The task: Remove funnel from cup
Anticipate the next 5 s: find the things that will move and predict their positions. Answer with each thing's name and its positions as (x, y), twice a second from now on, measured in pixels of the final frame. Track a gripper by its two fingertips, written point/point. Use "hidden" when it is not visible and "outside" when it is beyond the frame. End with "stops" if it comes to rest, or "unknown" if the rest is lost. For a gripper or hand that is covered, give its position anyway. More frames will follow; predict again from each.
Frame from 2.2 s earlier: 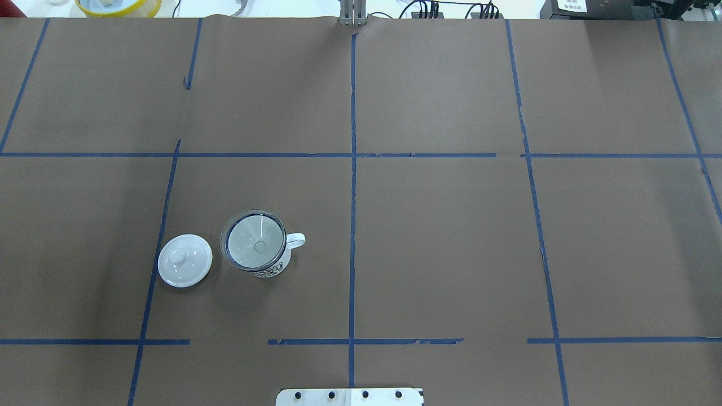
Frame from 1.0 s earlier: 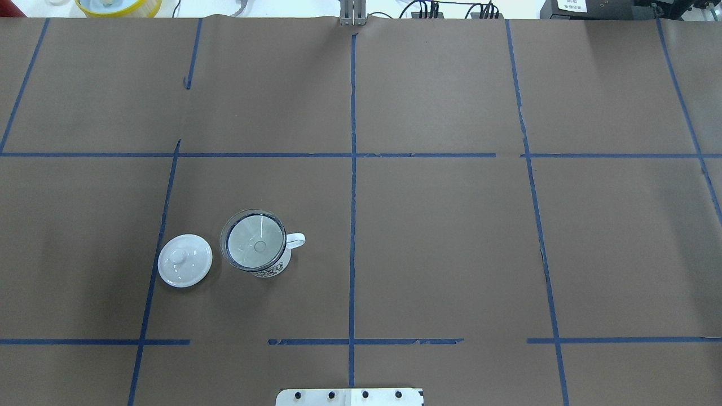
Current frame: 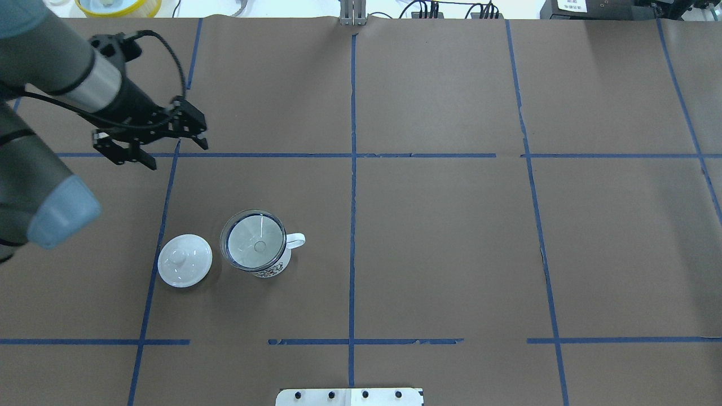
clear funnel: (255, 240) (255, 240) (255, 240) (255, 240) (255, 240) (254, 240) (252, 240) (246, 240) (233, 199) (223, 141) (221, 95)
robot's left gripper: (156, 167)/(203, 149) (222, 212)/(272, 195) (244, 226)/(292, 213) (252, 229)/(293, 219) (261, 233)/(295, 225) (269, 235)/(293, 229) (281, 233)/(282, 232) (277, 232)/(279, 231) (269, 201)/(271, 200) (248, 112)/(249, 111) (243, 65)/(244, 64)

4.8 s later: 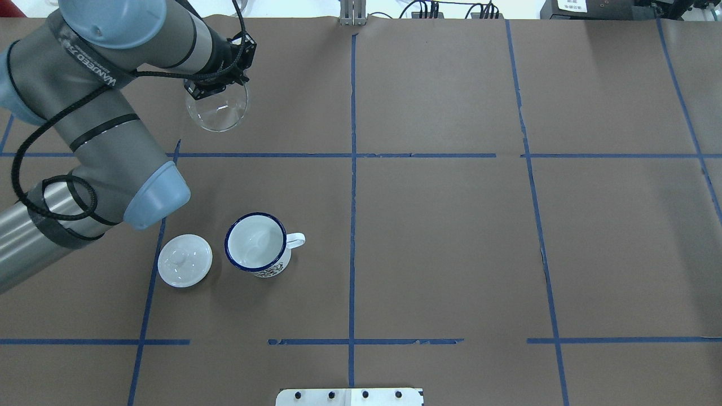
clear funnel: (218, 104) (224, 89) (224, 97) (229, 102) (235, 107) (240, 110) stops
robot's left gripper: (242, 81)/(244, 80) (241, 65)/(242, 64) (239, 71)/(240, 70) (239, 65)/(240, 63) (244, 82)/(245, 81) (243, 92)/(250, 81) (233, 115)/(256, 87) (204, 139)/(236, 109) (176, 164)/(216, 139) (146, 194)/(191, 174) (154, 237)/(197, 220)

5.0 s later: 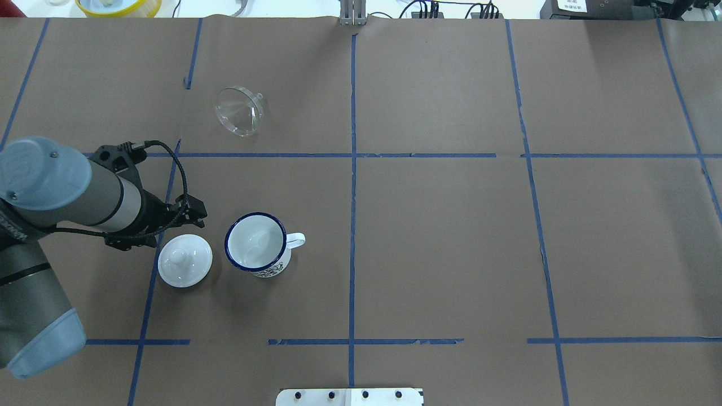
white round lid: (184, 261) (184, 261) (184, 261) (184, 261) (196, 257) (215, 251) (234, 245) (245, 243) (250, 245) stops
robot's left gripper: (156, 241)/(200, 223) (166, 262)/(207, 247) (163, 265)/(200, 251) (163, 265)/(195, 253) (171, 259)/(187, 253) (174, 230)/(193, 222) (220, 234)/(239, 225) (237, 247)/(255, 238) (240, 246)/(258, 237) stops

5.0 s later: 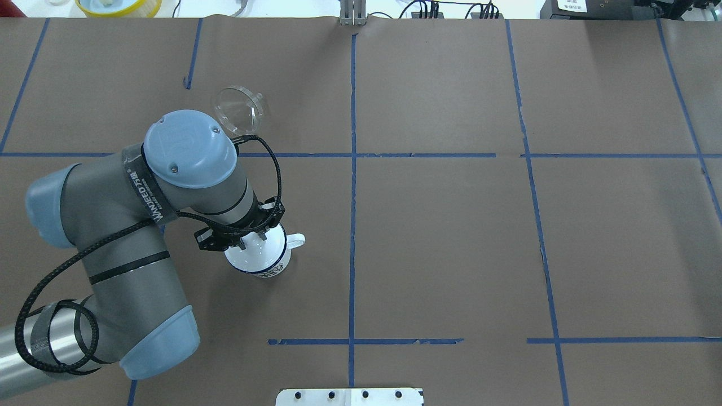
robot's left gripper: (243, 244)/(261, 236) (243, 244)/(260, 236) (238, 246)/(263, 235) (221, 240)/(269, 220) (136, 147)/(188, 137) outside/(16, 64) outside outside outside outside outside

